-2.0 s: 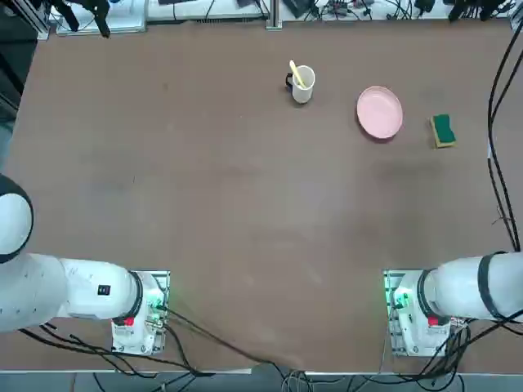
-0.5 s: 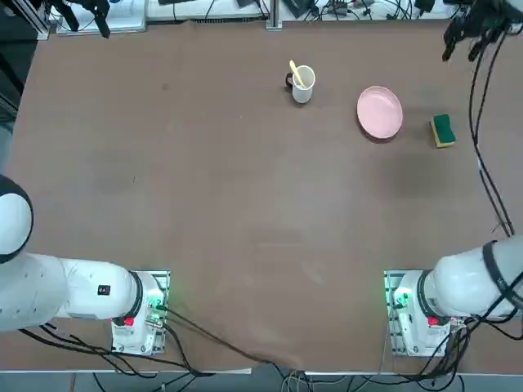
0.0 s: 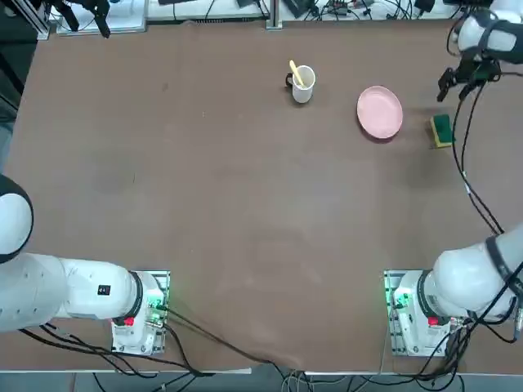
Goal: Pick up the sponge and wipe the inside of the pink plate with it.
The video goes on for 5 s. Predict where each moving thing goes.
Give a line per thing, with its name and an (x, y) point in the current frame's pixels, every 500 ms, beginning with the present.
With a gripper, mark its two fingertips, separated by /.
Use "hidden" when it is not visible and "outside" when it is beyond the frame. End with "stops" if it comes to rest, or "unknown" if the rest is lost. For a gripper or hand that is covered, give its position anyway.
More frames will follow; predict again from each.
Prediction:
green and yellow sponge: (443, 131) (443, 131) (443, 131) (443, 131) (443, 131) (443, 131) (444, 129) (447, 115) (417, 98) (382, 96) (373, 114)
right gripper: (440, 100)/(462, 100) (440, 120)/(459, 118) (440, 125)/(457, 124) (437, 130)/(453, 130) (434, 133)/(451, 132) (435, 134)/(449, 132) (437, 131)/(450, 130) (440, 118)/(454, 115) (410, 100)/(422, 98) (376, 99)/(387, 98) (367, 115)/(378, 114)

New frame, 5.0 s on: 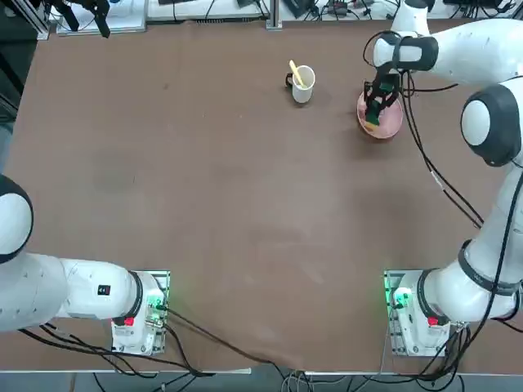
green and yellow sponge: (373, 114) (374, 117) (378, 120) (385, 120) (388, 117) (387, 113) (384, 108) (372, 109) (369, 115) (376, 119) (383, 120)
right gripper: (367, 115)/(378, 114) (369, 118)/(380, 118) (372, 122)/(383, 121) (380, 122)/(391, 122) (383, 120)/(394, 120) (382, 117)/(394, 116) (378, 111)/(390, 110) (367, 112)/(378, 111) (364, 118)/(375, 117) (371, 121)/(383, 121) (378, 123)/(389, 122)

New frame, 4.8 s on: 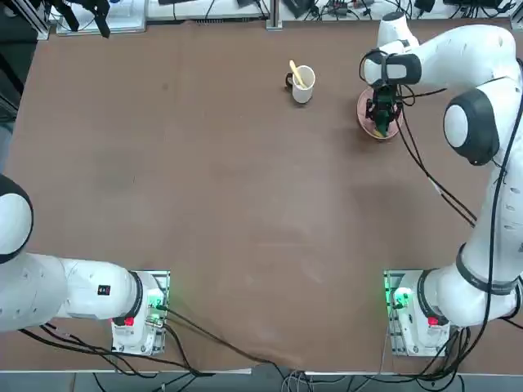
green and yellow sponge: (380, 121) (386, 120) (385, 114) (379, 109) (371, 111) (368, 116) (372, 120) (379, 122) (384, 118) (383, 111) (385, 96)
right gripper: (375, 123)/(387, 122) (381, 122)/(392, 122) (380, 116)/(392, 115) (374, 111)/(385, 110) (365, 113)/(377, 112) (362, 118)/(375, 117) (367, 122)/(379, 121) (374, 123)/(386, 122) (379, 120)/(391, 119) (378, 113)/(390, 112) (380, 98)/(391, 97)

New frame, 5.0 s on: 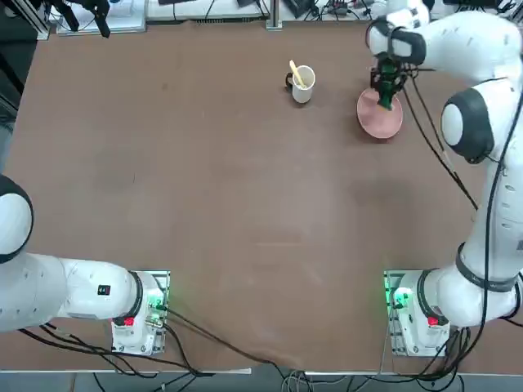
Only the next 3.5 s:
green and yellow sponge: (385, 96) (416, 94) (437, 105) (444, 122) (445, 128) stops
right gripper: (380, 98)/(391, 97) (410, 95)/(422, 95) (430, 108)/(443, 106) (437, 125)/(451, 123) (438, 124)/(455, 121) (438, 117)/(458, 114) (439, 63)/(462, 61) (444, 17)/(469, 16)

